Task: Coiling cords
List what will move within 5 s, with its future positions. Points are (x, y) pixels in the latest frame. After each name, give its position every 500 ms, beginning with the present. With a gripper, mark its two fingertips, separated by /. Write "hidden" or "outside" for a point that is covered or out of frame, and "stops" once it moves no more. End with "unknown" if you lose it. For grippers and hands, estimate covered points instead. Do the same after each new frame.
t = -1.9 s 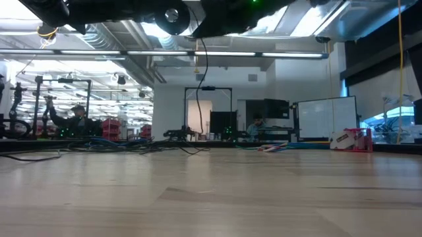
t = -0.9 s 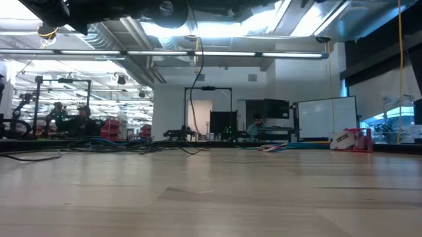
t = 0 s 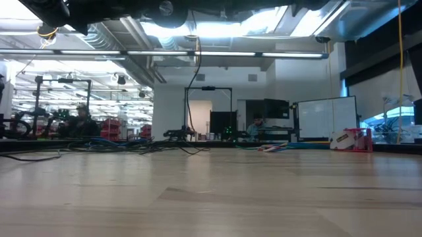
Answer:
black cord spool: (169, 10) (169, 11) (180, 26) (186, 29) (188, 26) (191, 22) (194, 20) (194, 17) (191, 15) (188, 12) (186, 15)
thin black cord: (191, 83) (192, 84) (196, 87) (196, 88) (194, 89) (191, 89) (192, 91) (189, 91) (182, 91) (176, 92) (167, 90)
robot's left gripper: outside outside (180, 7)/(179, 5) (173, 30)/(173, 29) (176, 66)/(175, 66) (182, 59)/(181, 57) (197, 65)/(197, 60) (198, 74)/(198, 73) (190, 87)/(190, 87) (194, 79)/(194, 79) (171, 69)/(171, 69)
robot's right gripper: (182, 5)/(185, 8) (182, 8)/(183, 8) (188, 19)/(188, 19) (205, 31)/(205, 31) (200, 28)/(201, 28) (202, 18)/(202, 18) (205, 14)/(205, 14) (204, 12)/(204, 12) outside outside (198, 5)/(198, 5)

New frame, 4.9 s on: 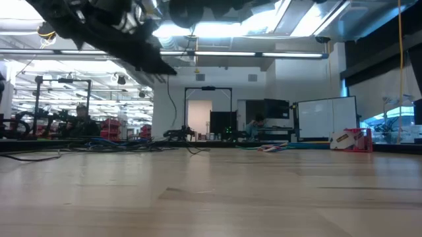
black cord spool: (186, 12) (186, 30) (186, 50) (181, 57) (171, 67) (168, 70) (168, 70) (169, 76) (168, 78) stops
thin black cord: (169, 90) (159, 91) (152, 94) (152, 96) (155, 102) (151, 101) (148, 100) (149, 103) (159, 108) (163, 111) (159, 111)
robot's left gripper: (176, 77)/(176, 77) (149, 40)/(150, 40) (158, 37)/(158, 37) (155, 30)/(155, 30) (167, 42)/(167, 42) (148, 58)/(148, 58) (148, 53)/(148, 53) (155, 50)/(156, 50) (175, 57)/(175, 57) (181, 71)/(181, 71) (176, 69)/(177, 69)
robot's right gripper: (198, 3)/(198, 3) (200, 19)/(200, 18) (197, 43)/(197, 43) (193, 53)/(193, 53) (182, 67)/(182, 67) (191, 70)/(191, 70) (180, 68)/(181, 67) (182, 75)/(182, 75) stops

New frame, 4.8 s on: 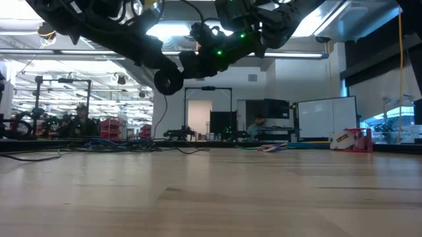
thin black cord: (164, 113) (151, 109) (138, 104) (125, 100) (127, 96) (122, 100) (125, 105) (141, 112) stops
robot's left gripper: (177, 68)/(177, 69) (177, 64)/(181, 66) (168, 76)/(168, 80) (156, 73)/(155, 79) (140, 71)/(137, 73) (118, 88)/(110, 86) (124, 73)/(118, 71) (112, 73)/(112, 77) (146, 81)/(146, 83) (151, 103)/(152, 110) (158, 112)/(159, 120)

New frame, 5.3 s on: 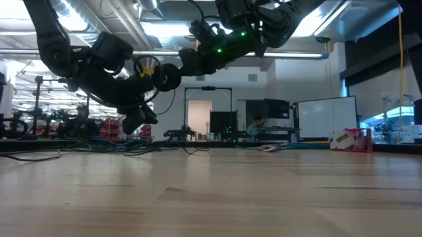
black cord spool: (167, 78) (167, 75) (166, 73) (169, 69) (176, 69) (175, 67) (170, 66) (168, 71) (168, 76) (167, 82) (163, 61)
thin black cord: (140, 111) (141, 111) (141, 111) (141, 109) (143, 105) (130, 94) (117, 93) (113, 87) (111, 81) (109, 74) (107, 84)
robot's left gripper: (156, 117)/(157, 122) (155, 122)/(155, 122) (151, 124)/(151, 124) (149, 124)/(150, 124) (150, 119)/(150, 119) (145, 91)/(145, 91) (140, 70)/(140, 70) (139, 57)/(139, 57) (155, 45)/(155, 45) (175, 54)/(175, 54) (180, 78)/(180, 78)
robot's right gripper: (180, 74)/(180, 74) (179, 73)/(180, 73) (179, 67)/(179, 67) (181, 70)/(181, 70) (190, 66)/(190, 66) (188, 62)/(188, 62) (181, 59)/(181, 59) (184, 73)/(185, 72) (184, 83)/(184, 82) (181, 80)/(181, 80) (177, 63)/(177, 63)

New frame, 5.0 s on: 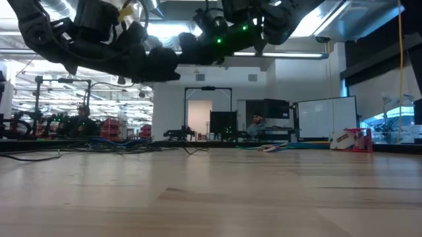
black cord spool: (163, 61) (158, 49) (160, 49) (162, 56) (165, 65) (167, 71) (167, 75) (167, 75) (166, 75) (165, 75) (163, 75)
thin black cord: (107, 84) (106, 80) (109, 78) (104, 78) (94, 68) (100, 67) (100, 77) (98, 83) (95, 89) (110, 100) (132, 112)
robot's left gripper: (180, 78)/(180, 78) (182, 68)/(182, 68) (187, 60)/(187, 60) (175, 73)/(175, 72) (142, 59)/(139, 57) (145, 49)/(147, 47) (134, 61)/(135, 62) (135, 74)/(135, 74) (134, 73)/(130, 71) (133, 70)/(132, 69) (145, 55)/(145, 56)
robot's right gripper: (177, 63)/(177, 63) (173, 51)/(173, 51) (173, 50)/(173, 50) (177, 59)/(177, 59) (180, 67)/(181, 67) (182, 72)/(182, 72) (182, 75)/(183, 75) (182, 75)/(182, 75) (182, 75)/(182, 75) stops

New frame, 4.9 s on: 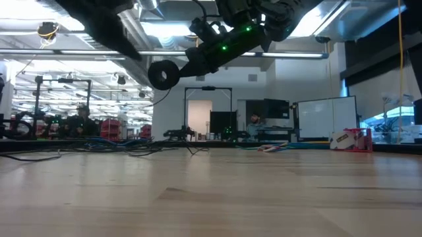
black cord spool: (164, 75) (160, 75) (156, 74) (155, 75) (156, 76) (165, 70) (169, 63) (168, 63) (168, 62) (175, 53) (182, 45)
thin black cord: (132, 112) (133, 112) (135, 111) (136, 111) (136, 111) (140, 106) (142, 103) (140, 103) (140, 102) (139, 95) (138, 90)
robot's left gripper: (141, 60)/(140, 60) (159, 51)/(157, 51) (160, 61)/(156, 59) (156, 67)/(156, 67) (156, 67)/(156, 67) (162, 60)/(162, 60) (168, 55)/(168, 55) (169, 53)/(169, 53) (169, 51)/(169, 51) (159, 41)/(159, 39) (151, 79)/(151, 79)
robot's right gripper: (179, 75)/(180, 75) (172, 71)/(172, 71) (170, 71)/(170, 71) (170, 70)/(170, 70) (172, 70)/(173, 70) (183, 41)/(184, 44) (170, 47)/(172, 51) (170, 51)/(172, 54) (171, 54)/(171, 54) (182, 37)/(182, 37) (185, 37)/(185, 37)

